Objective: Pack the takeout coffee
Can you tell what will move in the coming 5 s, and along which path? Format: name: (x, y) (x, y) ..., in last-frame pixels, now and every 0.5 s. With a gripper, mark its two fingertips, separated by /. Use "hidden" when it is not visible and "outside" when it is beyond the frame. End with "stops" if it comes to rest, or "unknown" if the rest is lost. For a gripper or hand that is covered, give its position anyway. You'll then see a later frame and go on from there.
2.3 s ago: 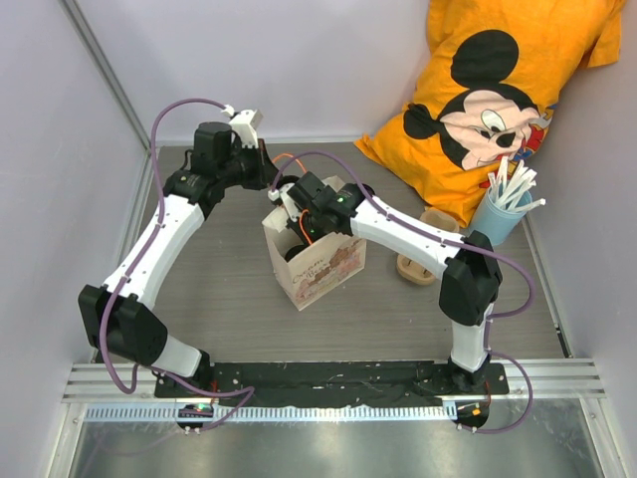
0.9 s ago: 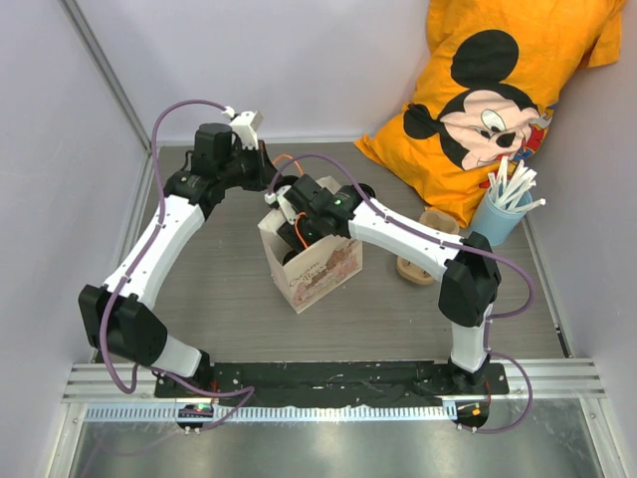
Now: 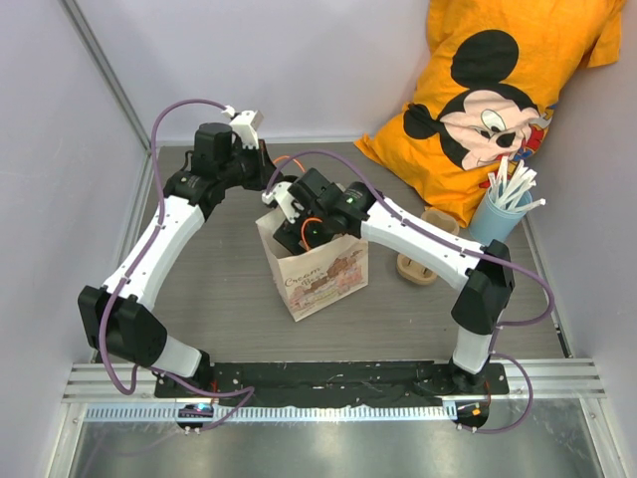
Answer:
robot's left gripper: (280, 175)/(281, 175) (281, 175)/(282, 175) (284, 176)/(285, 176) (286, 177)/(286, 177) (287, 176)/(288, 176) (287, 176)/(288, 177) (282, 176)/(297, 178) (276, 172)/(303, 178) (274, 162)/(301, 175) (283, 167)/(303, 187) (253, 158)/(281, 185)
robot's right gripper: (299, 260)/(315, 235) (301, 257)/(317, 231) (301, 256)/(317, 229) (306, 250)/(322, 223) (308, 236)/(325, 207) (311, 230)/(328, 199) (320, 224)/(336, 189) (333, 215)/(353, 178) (369, 190)/(398, 157) (438, 180)/(476, 164) (513, 184)/(554, 184)

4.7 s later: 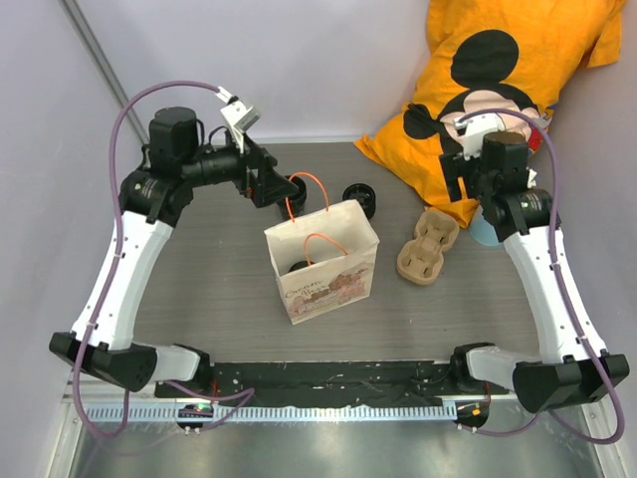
white wrapped straw: hidden (508, 194) (507, 195) (506, 195) (506, 196) (506, 196) (506, 195) (506, 194) (507, 191) (516, 177) (524, 130)
robot's left gripper: (277, 162)/(298, 187) (247, 165)/(277, 189) (237, 170)/(267, 190) (239, 172)/(267, 189) (241, 175)/(268, 191) (241, 177)/(268, 191) (242, 176)/(269, 191) (242, 177)/(269, 191) (240, 177)/(268, 191) (236, 166)/(265, 182) (232, 162)/(262, 178)
robot's right gripper: (459, 180)/(499, 168) (517, 187)/(554, 189) (506, 185)/(528, 188) (511, 179)/(526, 182) (514, 180)/(525, 183) (514, 184)/(520, 185) (514, 185)/(518, 185) (516, 185)/(516, 185) (520, 174)/(520, 174) (541, 146)/(541, 146) (557, 100)/(557, 100)

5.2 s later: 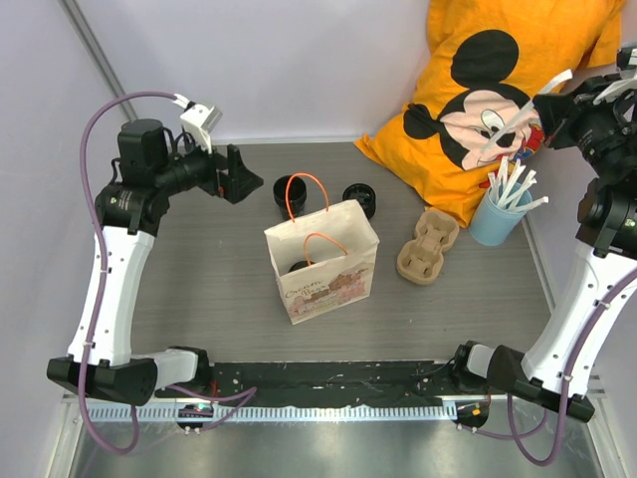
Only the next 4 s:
white wrapped straw: (526, 112) (432, 144) (368, 184) (355, 226) (350, 244) (337, 254) (325, 259) stops
robot's left gripper: (233, 163)/(262, 179) (243, 182)/(268, 200) (252, 195)/(275, 214) (259, 201)/(283, 220) (266, 202)/(289, 223) (268, 200)/(291, 220) (267, 186)/(291, 208) (249, 161)/(278, 186) (184, 165)/(226, 186)
robot's right gripper: (541, 96)/(541, 96) (439, 115)/(439, 115) (374, 160)/(374, 160) (354, 210)/(354, 210) (354, 230)/(354, 229) (352, 236)/(355, 231) (349, 212)/(362, 187) (370, 214)/(392, 176) (420, 169)/(457, 141)

